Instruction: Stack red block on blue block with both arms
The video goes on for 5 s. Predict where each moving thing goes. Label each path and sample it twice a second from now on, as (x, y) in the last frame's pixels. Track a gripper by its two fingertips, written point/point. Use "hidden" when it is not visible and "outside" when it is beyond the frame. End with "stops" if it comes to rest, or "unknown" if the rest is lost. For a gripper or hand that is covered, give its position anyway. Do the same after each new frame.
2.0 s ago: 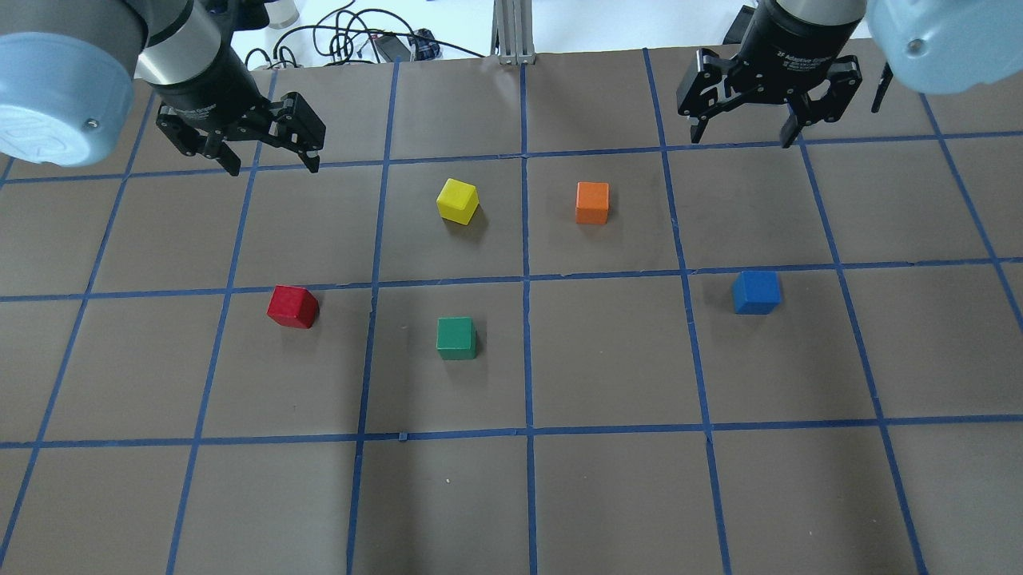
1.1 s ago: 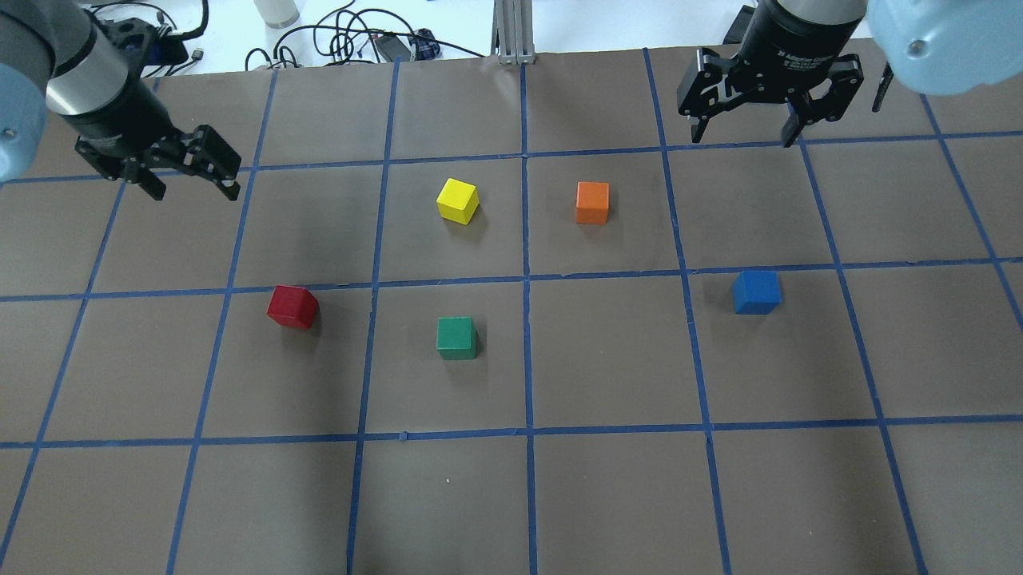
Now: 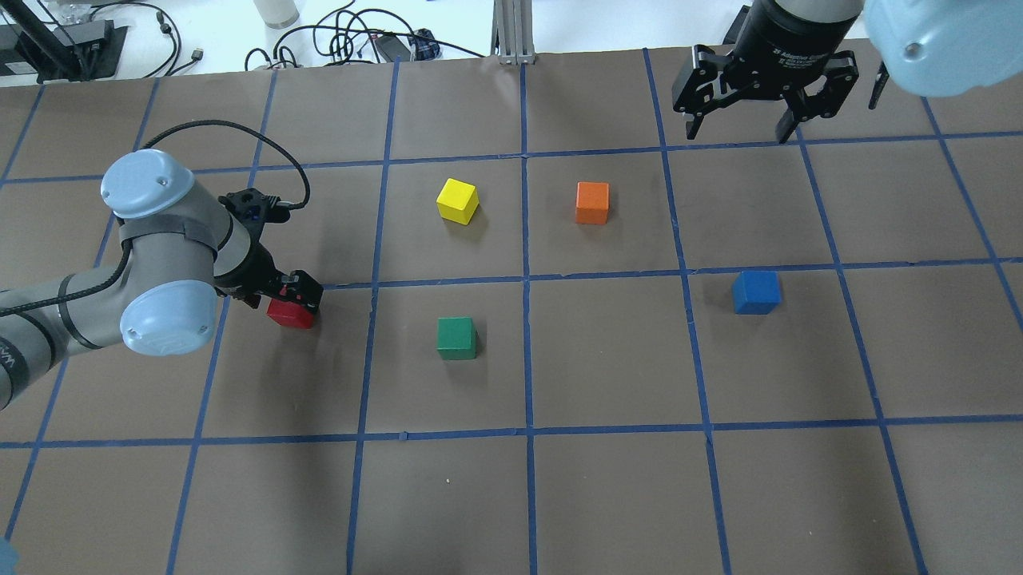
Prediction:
red block: (292, 307) (292, 307) (296, 303) (333, 264) (390, 240) (516, 270) (546, 296) (558, 311) stops
robot's left gripper: (259, 302)/(312, 307) (268, 301)/(319, 310) (269, 291)/(307, 298) (260, 261)/(293, 266) (381, 227)/(418, 226) (499, 264)/(536, 260) (530, 289)/(565, 286) (540, 304)/(574, 302) (500, 261)/(559, 256) (389, 193)/(451, 186) (302, 183)/(370, 180)
robot's right gripper: (694, 132)/(776, 136) (693, 132)/(775, 136) (693, 132)/(773, 136) (692, 127)/(771, 131) (691, 126)/(771, 130) (691, 131)/(771, 135) (691, 134)/(771, 138) (691, 134)/(771, 138) (690, 135)/(771, 139) (646, 190)/(722, 195) (583, 257)/(648, 263)

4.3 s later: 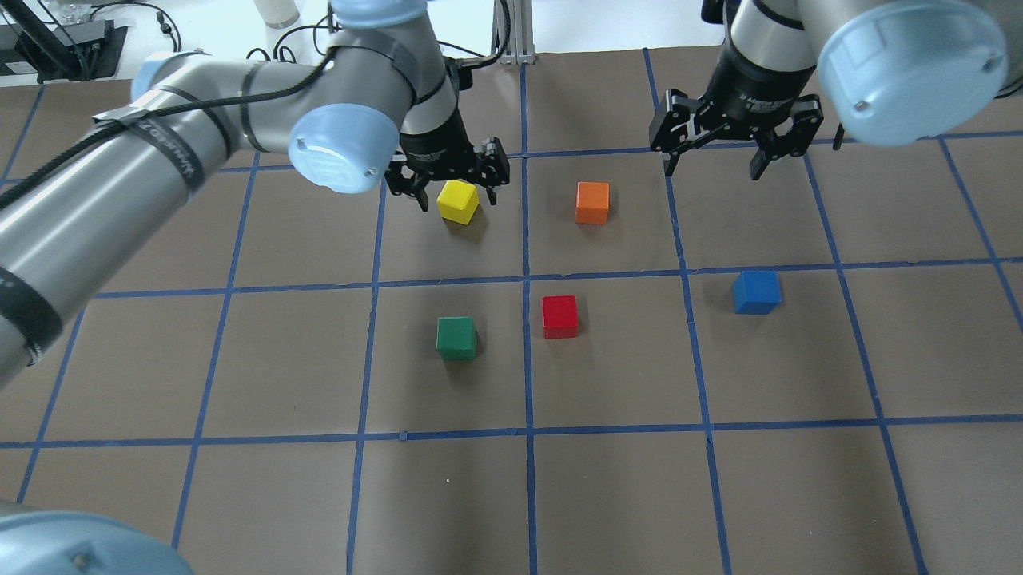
red block: (559, 316) (559, 316) (559, 316) (559, 316) (561, 316) (571, 312) (608, 289) (691, 274) (752, 273) (764, 272) (769, 272)
robot's left gripper: (428, 207)/(489, 201) (321, 183)/(388, 179) (282, 191)/(351, 190) (272, 196)/(341, 193) (267, 209)/(337, 207) stops
robot's right gripper: (671, 167)/(750, 172) (597, 239)/(666, 244) (560, 279)/(620, 284) (540, 299)/(598, 302) (540, 306)/(595, 309) (550, 306)/(585, 307) (586, 282)/(621, 282) (671, 265)/(709, 265) (733, 266)/(771, 265) (752, 264)/(789, 263) (751, 263)/(787, 262)

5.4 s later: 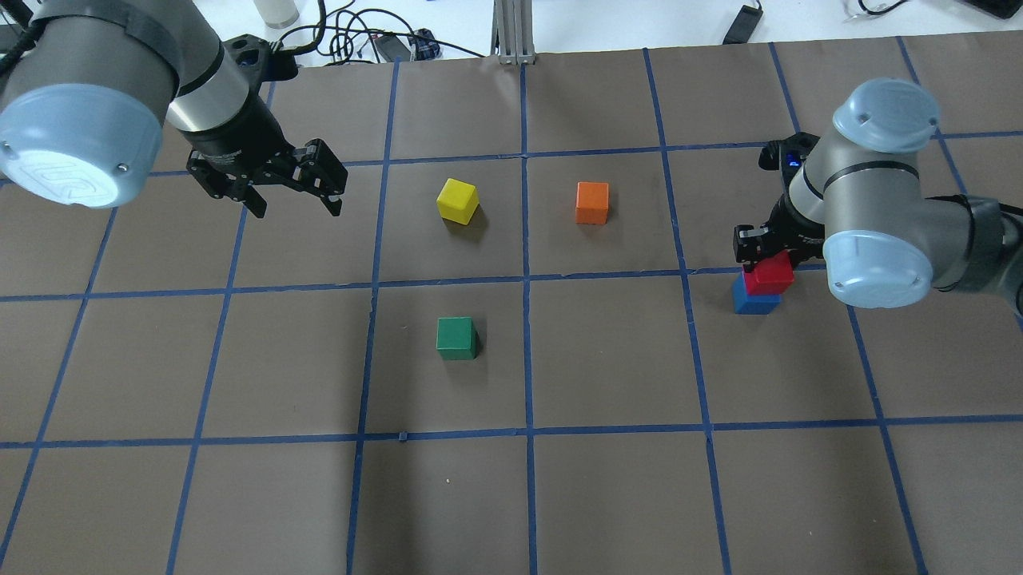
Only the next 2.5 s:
robot's right gripper: (750, 265)/(786, 263) (743, 263)/(801, 261) (760, 211)/(828, 208) (758, 172)/(835, 171) (751, 154)/(833, 154) (750, 150)/(833, 154)

